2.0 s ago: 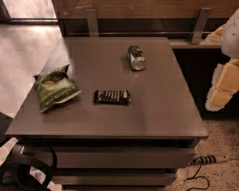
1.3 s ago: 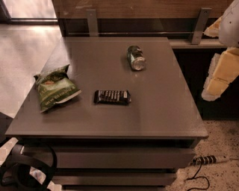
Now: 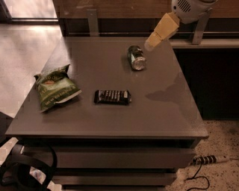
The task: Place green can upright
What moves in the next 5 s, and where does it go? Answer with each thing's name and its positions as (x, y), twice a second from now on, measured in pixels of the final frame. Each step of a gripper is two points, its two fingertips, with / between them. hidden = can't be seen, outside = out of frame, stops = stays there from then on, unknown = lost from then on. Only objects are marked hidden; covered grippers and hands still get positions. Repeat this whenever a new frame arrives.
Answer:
robot gripper: (148, 48)/(173, 34) (139, 51)/(181, 35) (137, 50)/(185, 36) (132, 47)/(179, 34) (128, 48)/(172, 36) (123, 51)/(165, 41) (120, 54)/(161, 45) (120, 56)/(159, 47) (119, 57)/(158, 48) (123, 59)/(150, 52) (128, 59)/(145, 52)

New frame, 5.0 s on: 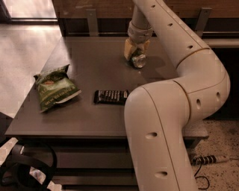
green can: (137, 56) (136, 55) (136, 55) (137, 54) (140, 51) (151, 43) (158, 37) (157, 31) (152, 27) (149, 31) (145, 35)
robot gripper: (128, 59)/(145, 52) (127, 58)/(144, 52) (127, 58)/(144, 52) (128, 57)/(145, 51) (132, 54)/(148, 48) (142, 44)/(154, 39) (149, 38)/(157, 33) (147, 32)/(155, 27) (144, 29)/(150, 23) (140, 34)/(147, 26) (137, 38)/(144, 29)

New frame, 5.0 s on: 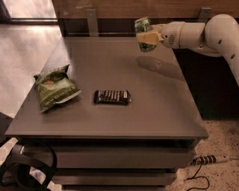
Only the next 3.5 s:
green can: (145, 35) (140, 37) (137, 40) (137, 44) (138, 48) stops
robot gripper: (137, 38)/(144, 29) (132, 40)/(139, 32) (130, 42)/(137, 35) (130, 46)/(137, 39) (131, 48)/(138, 43) stops

